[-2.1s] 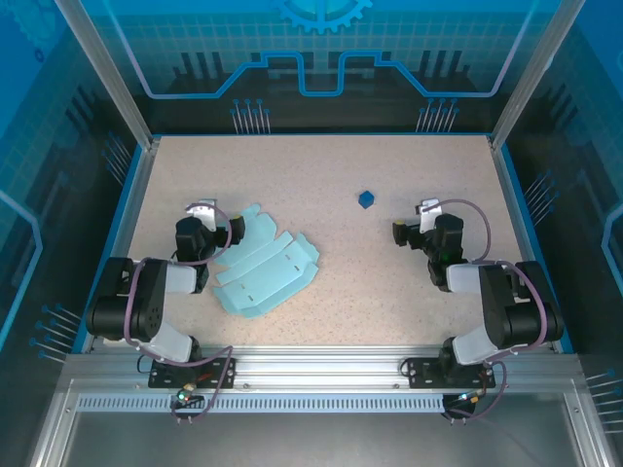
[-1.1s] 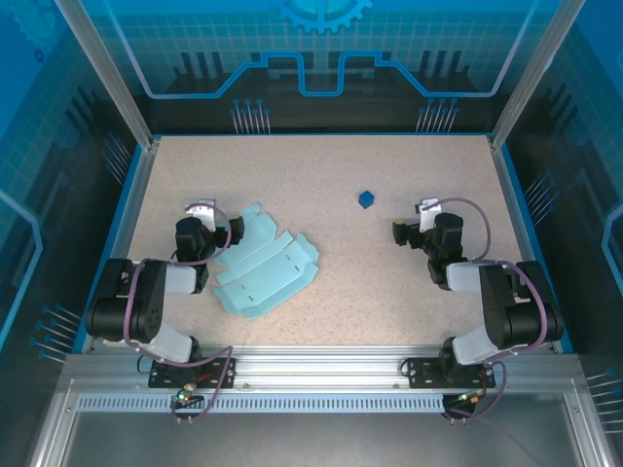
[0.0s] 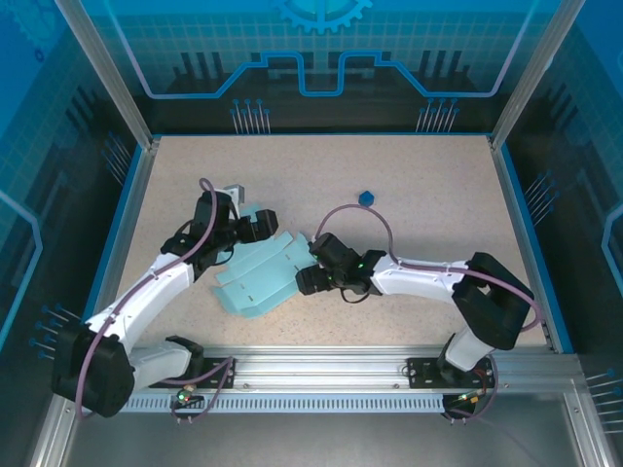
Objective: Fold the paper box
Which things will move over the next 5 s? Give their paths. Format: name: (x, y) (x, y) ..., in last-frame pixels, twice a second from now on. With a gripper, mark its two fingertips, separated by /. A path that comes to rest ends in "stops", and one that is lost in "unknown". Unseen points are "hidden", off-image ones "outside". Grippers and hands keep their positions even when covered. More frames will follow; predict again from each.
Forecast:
light blue paper box: (261, 262) (259, 261) (276, 234) (295, 217) (313, 211) (299, 235) (296, 239) (299, 236) (306, 233) (312, 230) (315, 226)
robot's left gripper: (242, 224)/(272, 219) (237, 224)/(268, 219) (234, 218)/(264, 212) (257, 171)/(286, 179) (296, 153)/(311, 195) (311, 179)/(313, 217) (314, 199)/(315, 212) (317, 205)/(317, 207) (300, 202)/(300, 203) (300, 194)/(301, 194) (297, 193)/(301, 201)
robot's right gripper: (304, 280)/(328, 272) (301, 267)/(313, 265) (312, 236)/(313, 235) (356, 205)/(356, 204) (363, 191)/(364, 190) (350, 211)/(350, 210) (350, 213)/(350, 212) (348, 213)/(348, 212) (350, 225)/(356, 205) (355, 204)/(357, 197) (359, 204)/(359, 204)

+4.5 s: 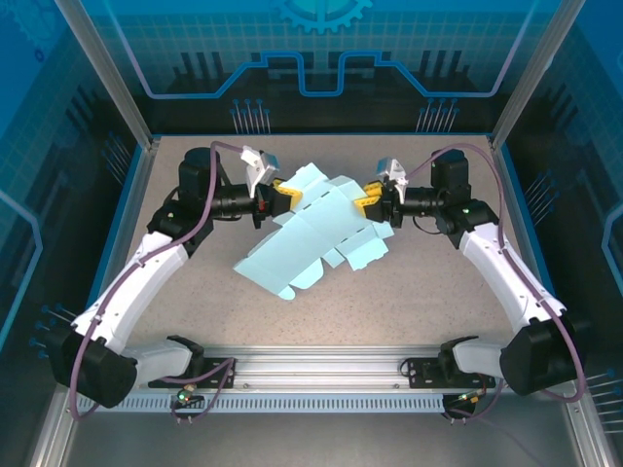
light blue paper box: (312, 230) (315, 226) (318, 223) (317, 225) (312, 230) (308, 233) (308, 236) (310, 238) (312, 241) (315, 247) (323, 260)
robot's left gripper: (300, 194)/(301, 194) (297, 193)/(301, 201) (294, 191)/(302, 215) (293, 190)/(302, 217) (299, 201)/(300, 207) (296, 203)/(297, 203) (299, 200)/(299, 201) (300, 200)/(300, 200) (302, 203)/(302, 203) (300, 210)/(301, 210) (283, 227)/(296, 224)
robot's right gripper: (355, 204)/(357, 197) (359, 204)/(360, 204) (361, 204)/(361, 204) (355, 205)/(355, 204) (355, 203)/(355, 202) (347, 193)/(347, 192) (344, 191)/(344, 191) (344, 191)/(345, 191) (343, 193)/(343, 192) (345, 198)/(345, 198) (349, 221)/(349, 220)

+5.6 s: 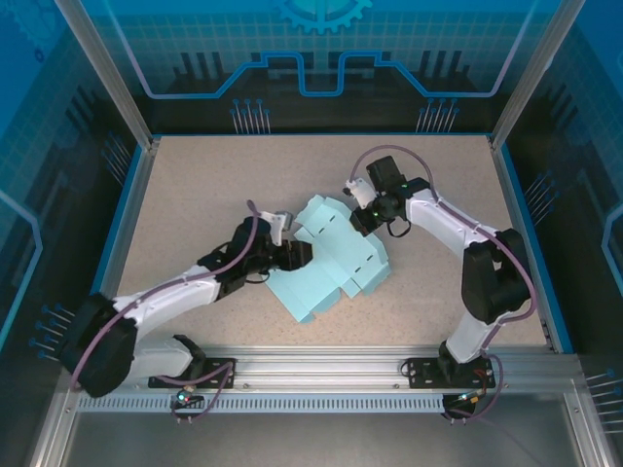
robot's left gripper: (299, 248)/(312, 249) (324, 259)/(330, 259) (328, 260)/(331, 260) (329, 258)/(332, 258) (327, 258)/(330, 258) (326, 257)/(329, 257) (317, 252)/(323, 251) (306, 257)/(312, 256) (297, 256)/(305, 254) (290, 237)/(304, 237) (286, 234)/(304, 238)
robot's right gripper: (355, 223)/(355, 223) (354, 222)/(355, 222) (353, 223)/(354, 223) (344, 226)/(344, 226) (332, 231)/(332, 231) (327, 233)/(328, 233) (331, 225)/(331, 224) (331, 219)/(332, 219) (329, 220)/(329, 219) (333, 220)/(333, 220) (335, 223)/(335, 223)

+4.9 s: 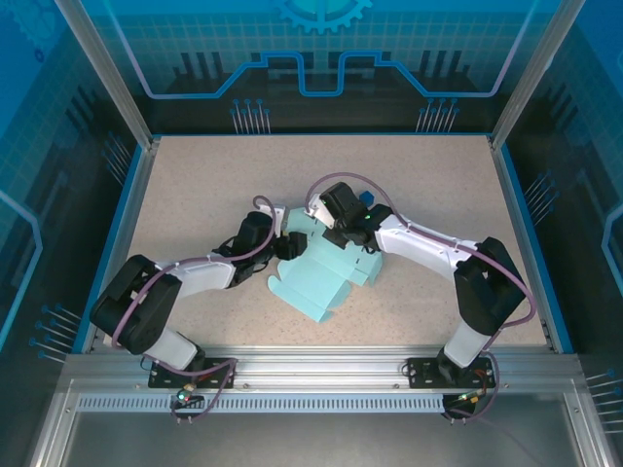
robot's left gripper: (285, 234)/(303, 237) (286, 237)/(306, 242) (287, 233)/(307, 239) (289, 236)/(307, 241) (291, 236)/(307, 240) (288, 237)/(306, 243) (274, 231)/(296, 235) (285, 236)/(307, 243) (285, 228)/(307, 235) (293, 233)/(310, 238) (302, 239)/(316, 244)

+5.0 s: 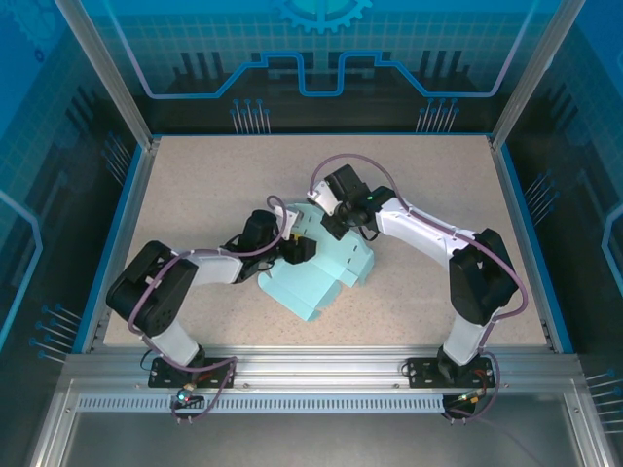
robot's left gripper: (302, 239)/(316, 244) (307, 242)/(320, 247) (303, 236)/(318, 241) (288, 220)/(302, 223) (299, 205)/(312, 207) (305, 200)/(314, 201) (309, 205)/(316, 206) (310, 212)/(318, 213) (287, 215)/(300, 216) (257, 204)/(271, 201) (262, 214)/(275, 211)
robot's right gripper: (330, 219)/(330, 219) (332, 223)/(332, 222) (336, 218)/(336, 218) (337, 214)/(337, 214) (336, 215)/(337, 214) (336, 215)/(337, 214) (334, 211)/(334, 211) (333, 210)/(333, 209) (337, 208)/(337, 208) (327, 212)/(327, 212) (325, 212)/(325, 211)

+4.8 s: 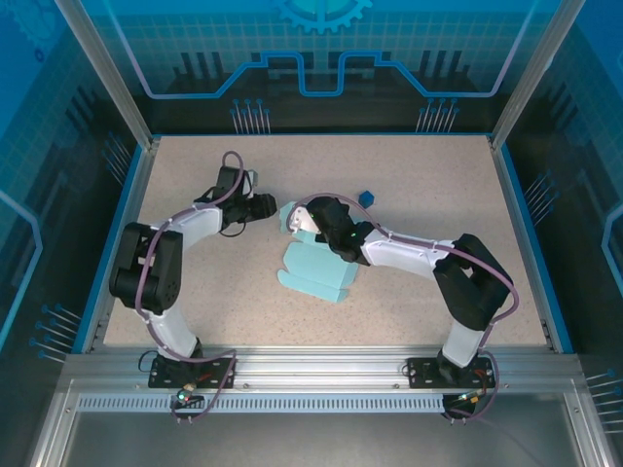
light blue paper box: (320, 254) (324, 255) (327, 256) (330, 257) (333, 259) (336, 260) (337, 259) (337, 259) (337, 258) (336, 255) (334, 253)
robot's left gripper: (259, 209)/(272, 206) (268, 215)/(280, 212) (272, 228)/(285, 226) (283, 225)/(295, 226) (295, 226)/(304, 228) (299, 229)/(308, 233) (302, 231)/(312, 235) stops

